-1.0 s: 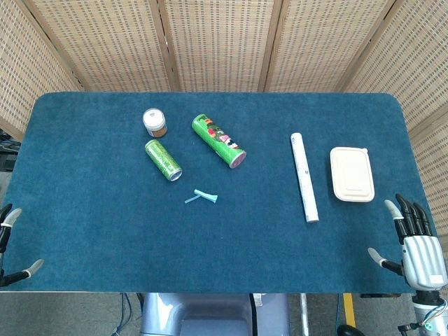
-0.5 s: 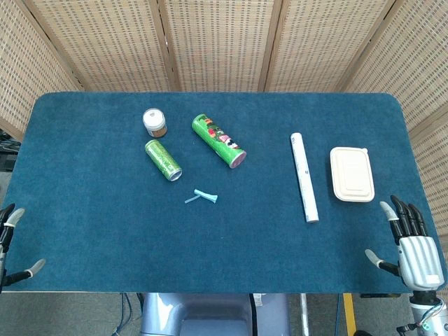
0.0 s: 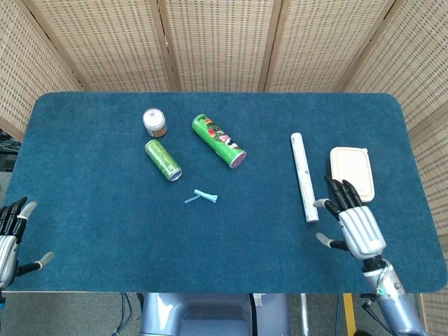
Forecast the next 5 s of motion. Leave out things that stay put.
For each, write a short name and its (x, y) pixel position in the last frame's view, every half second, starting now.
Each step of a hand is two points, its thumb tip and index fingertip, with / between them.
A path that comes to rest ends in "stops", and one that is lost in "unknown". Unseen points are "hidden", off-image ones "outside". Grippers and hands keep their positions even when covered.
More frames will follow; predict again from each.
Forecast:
light blue sticky note pad: (206, 196) (206, 196) (206, 196) (206, 196) (206, 196) (206, 196) (205, 196) (202, 198) (198, 196) (206, 187) (209, 184)
light blue sticky note strip: (193, 199) (193, 199) (193, 199) (193, 199) (193, 199) (193, 199) (192, 200) (189, 203) (185, 202) (192, 193) (193, 187)
left hand: (53, 253)/(35, 203) (48, 242)/(27, 193) (47, 240)/(26, 191) (46, 239)/(23, 191) (44, 239)/(22, 191) (44, 239)/(22, 190) (44, 239)/(23, 190) (46, 239)/(25, 190) (61, 233)/(45, 188) (114, 203)/(110, 178) (154, 198)/(152, 180)
right hand: (317, 234)/(314, 204) (253, 204)/(249, 188) (222, 212)/(214, 195) (219, 207)/(214, 192) (216, 205)/(211, 190) (213, 204)/(210, 191) (212, 201)/(211, 194) (210, 201)/(210, 196) (207, 199)/(207, 195) (216, 191)/(217, 186) (217, 189)/(219, 184)

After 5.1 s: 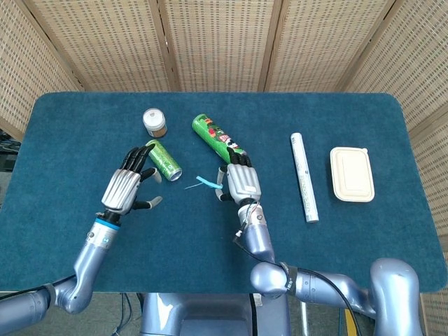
light blue sticky note pad: (209, 183) (206, 183) (206, 182) (208, 182) (208, 181) (209, 182) (219, 179) (220, 188) (218, 195) stops
light blue sticky note strip: (193, 186) (191, 186) (193, 183) (192, 185) (191, 182) (191, 182) (173, 174) (137, 174) (128, 199) (131, 202) (131, 202)
left hand: (161, 198)/(160, 181) (184, 195)/(184, 180) (191, 190)/(190, 177) (192, 189)/(189, 179) (190, 185)/(189, 181) (192, 185)/(190, 181) (172, 178)/(171, 174) (136, 178)/(134, 175) (108, 190)/(100, 142) (72, 199)/(58, 147) (50, 213)/(27, 160)
right hand: (217, 189)/(219, 184) (214, 189)/(216, 184) (214, 188)/(216, 183) (215, 188)/(217, 183) (215, 188)/(218, 183) (216, 188)/(218, 183) (226, 186)/(228, 182) (228, 193)/(230, 188) (232, 196)/(237, 153) (276, 192)/(276, 143) (323, 201)/(326, 153)

